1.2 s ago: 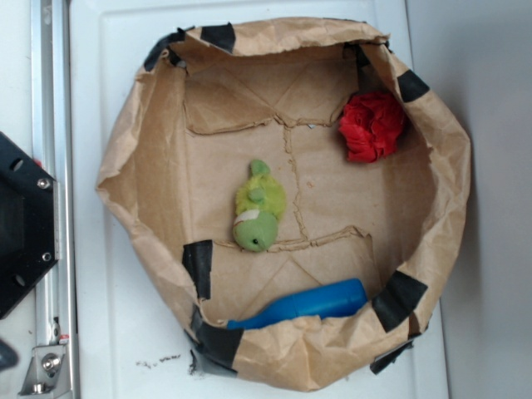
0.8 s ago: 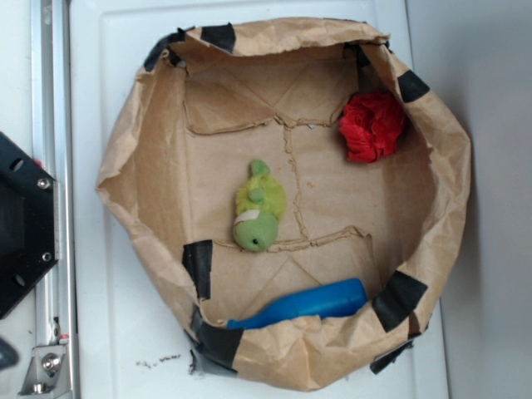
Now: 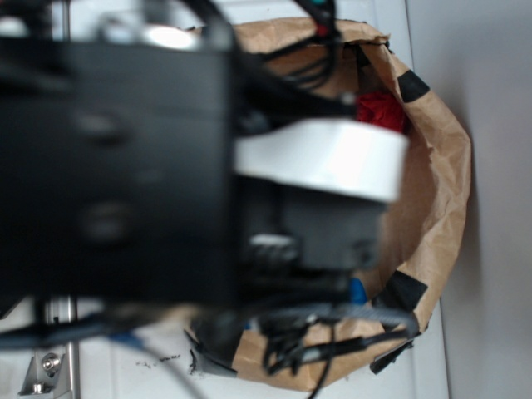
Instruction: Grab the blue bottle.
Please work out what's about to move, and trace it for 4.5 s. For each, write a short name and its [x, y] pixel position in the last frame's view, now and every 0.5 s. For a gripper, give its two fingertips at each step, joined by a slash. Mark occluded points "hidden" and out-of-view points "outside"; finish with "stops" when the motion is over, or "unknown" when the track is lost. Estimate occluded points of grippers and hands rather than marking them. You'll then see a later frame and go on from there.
blue plastic bottle: [304, 306] [304, 306] [304, 307] [304, 309] [304, 309] [304, 310] [304, 308] [303, 301] [302, 286] [301, 265]
robot's right gripper: [246, 188]/[267, 309] [276, 173]/[276, 271] [293, 189]/[294, 274] [306, 248]/[309, 331] [302, 251]/[304, 334] [303, 252]/[304, 335] [315, 280]/[311, 359] [319, 297]/[308, 374] [319, 288]/[311, 355] [321, 257]/[319, 323]

